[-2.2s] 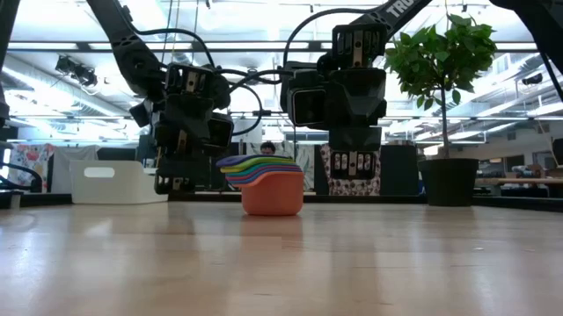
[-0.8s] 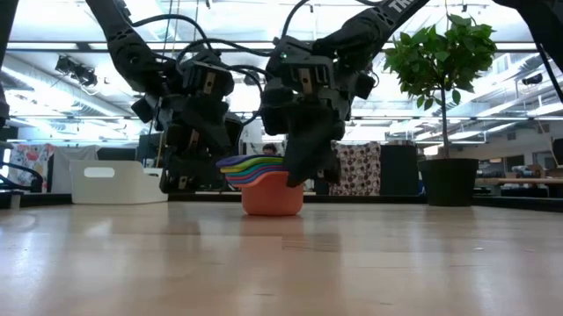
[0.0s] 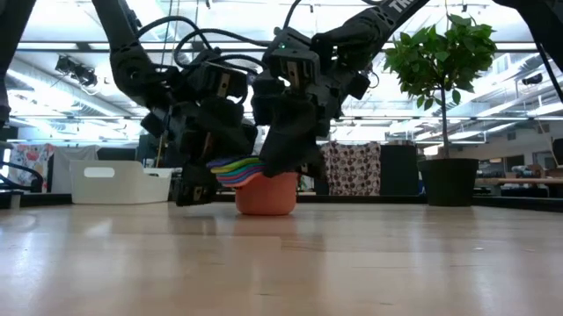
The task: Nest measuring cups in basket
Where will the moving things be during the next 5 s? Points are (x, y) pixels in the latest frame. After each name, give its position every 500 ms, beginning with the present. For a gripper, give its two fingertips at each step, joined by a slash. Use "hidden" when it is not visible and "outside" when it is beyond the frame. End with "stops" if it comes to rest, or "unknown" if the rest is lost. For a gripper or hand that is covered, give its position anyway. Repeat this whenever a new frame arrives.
stack of colorful measuring cups: (260, 183) (261, 179) (261, 178) (260, 179) (269, 169) (265, 153) (253, 135) (208, 116) (165, 114) (137, 128) (133, 141)
robot's left gripper: (238, 183)/(247, 151) (245, 183)/(252, 149) (246, 183)/(251, 157) (242, 180)/(243, 172) (249, 172)/(251, 164) (262, 162)/(263, 155) (267, 120)/(268, 114) (225, 107)/(227, 102) (178, 109)/(180, 106) (154, 126)/(157, 123) (148, 148)/(152, 145)
robot's right gripper: (264, 159)/(268, 174) (252, 151)/(255, 166) (253, 149)/(256, 164) (257, 141)/(259, 158) (279, 113)/(279, 128) (290, 74)/(289, 89) (301, 49)/(299, 62) (306, 49)/(305, 61) (302, 52)/(301, 64) (300, 51)/(298, 62) (297, 55)/(296, 66)

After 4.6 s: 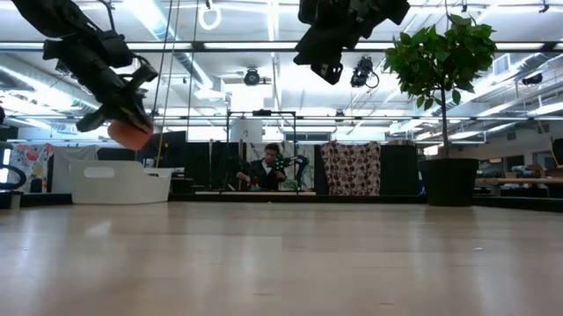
stack of colorful measuring cups: (131, 131) (133, 144) (135, 157) (135, 164) (133, 168) (130, 172) (129, 174) (128, 175) (128, 175) (130, 174) (134, 173)
robot's left gripper: (150, 130)/(153, 127) (150, 153)/(154, 151) (154, 161)/(157, 159) (157, 161)/(160, 159) (159, 169)/(163, 167) (160, 175)/(164, 173) (154, 180)/(159, 176) (157, 178)/(163, 174) (156, 178)/(162, 175) (156, 178)/(160, 176) (160, 171)/(164, 168)

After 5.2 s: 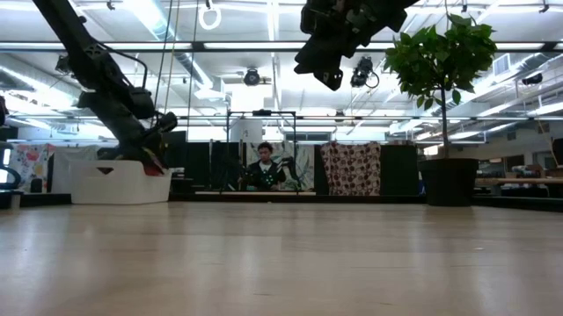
stack of colorful measuring cups: (137, 173) (164, 163) (156, 165) (148, 166) (152, 170) (165, 175) (171, 173) (171, 175) stops
white plastic basket: (121, 183) (131, 183) (133, 183) (134, 183) (139, 181) (148, 179) (154, 173) (153, 177) (152, 178) (149, 183) (147, 183)
robot's left gripper: (163, 171)/(167, 169) (186, 166)/(190, 164) (190, 167)/(194, 165) (183, 168)/(186, 166) (192, 182)/(195, 179) (199, 185)/(202, 182) (202, 183)/(205, 180) (198, 185)/(201, 182) (198, 185)/(205, 179) (198, 181)/(205, 174) (195, 180)/(203, 174)
robot's right gripper: (297, 60)/(296, 70) (297, 61)/(296, 71) (298, 58)/(297, 68) (299, 56)/(297, 67) (298, 56)/(298, 67) (298, 56)/(298, 67) (298, 56)/(298, 67) (298, 56)/(298, 67) (298, 55)/(298, 67) (297, 59)/(297, 70) (262, 106)/(265, 114)

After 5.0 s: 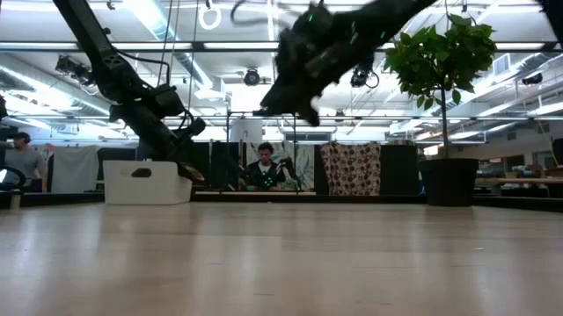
robot's left gripper: (195, 180)/(203, 174) (193, 181)/(201, 175) (193, 181)/(200, 175) (194, 177)/(201, 170) (187, 172)/(195, 165) (179, 158)/(187, 151) (154, 165)/(163, 160) (143, 170)/(153, 167) (133, 173)/(143, 170) (131, 181)/(141, 179) (133, 184)/(144, 182)
robot's right gripper: (262, 106)/(265, 114) (220, 152)/(224, 157) (211, 165)/(216, 169) (216, 163)/(220, 168) (211, 160)/(215, 165) (213, 160)/(218, 164) (215, 160)/(220, 165) (210, 171)/(214, 176) stops

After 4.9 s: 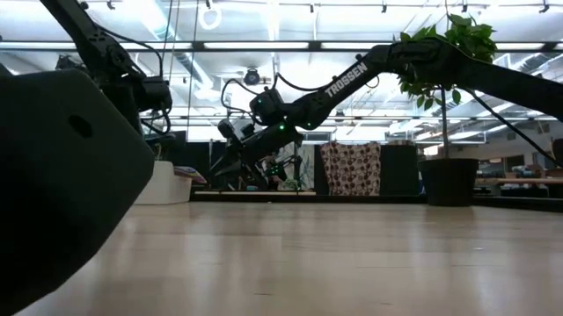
stack of colorful measuring cups: (173, 179) (173, 179) (175, 179) (179, 179) (184, 179) stops
white plastic basket: (146, 183) (146, 183) (149, 183) (153, 183) (162, 183) stops
robot's left gripper: (132, 183)/(142, 181) (137, 186)/(147, 184) (142, 184)/(151, 181) (143, 185)/(152, 183) (166, 178)/(175, 175) (165, 178)/(174, 175) (164, 178)/(173, 176) (163, 179)/(172, 176) (162, 180)/(171, 177) (162, 180)/(171, 177) (158, 185)/(167, 183)
robot's right gripper: (210, 168)/(214, 173) (209, 168)/(212, 174) (207, 168)/(211, 174) (206, 168)/(210, 174) (207, 169)/(211, 175) (199, 166)/(203, 173) (208, 152)/(211, 158) (214, 172)/(217, 177) (204, 171)/(207, 175) (191, 155)/(193, 160) (202, 149)/(202, 151)

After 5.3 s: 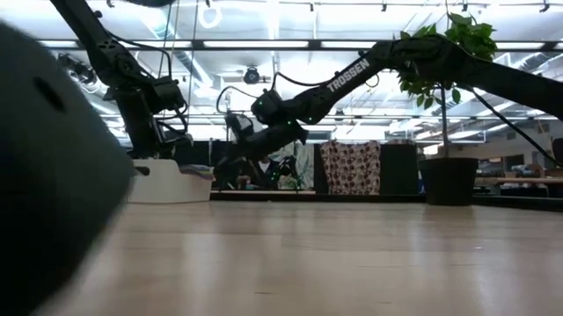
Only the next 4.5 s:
stack of colorful measuring cups: (186, 178) (185, 177) (183, 178) (181, 179) (180, 179) (180, 179) (180, 179) (177, 179) (170, 180) (162, 180)
white plastic basket: (163, 181) (163, 182) (162, 182) (160, 182) (159, 183) (159, 183) (159, 183) (157, 182) (150, 182) (144, 182)
robot's left gripper: (159, 186)/(168, 184) (159, 186)/(168, 184) (161, 184)/(170, 182) (157, 184)/(166, 183) (146, 153)/(155, 150) (115, 157)/(126, 154) (193, 156)/(202, 151) (224, 190)/(233, 184) (215, 188)/(224, 183) (203, 186)/(211, 182)
robot's right gripper: (212, 168)/(212, 169) (214, 179)/(214, 180) (202, 167)/(202, 168) (202, 161)/(202, 162) (210, 122)/(210, 122) (253, 128)/(253, 128) (251, 134)/(252, 134) stops

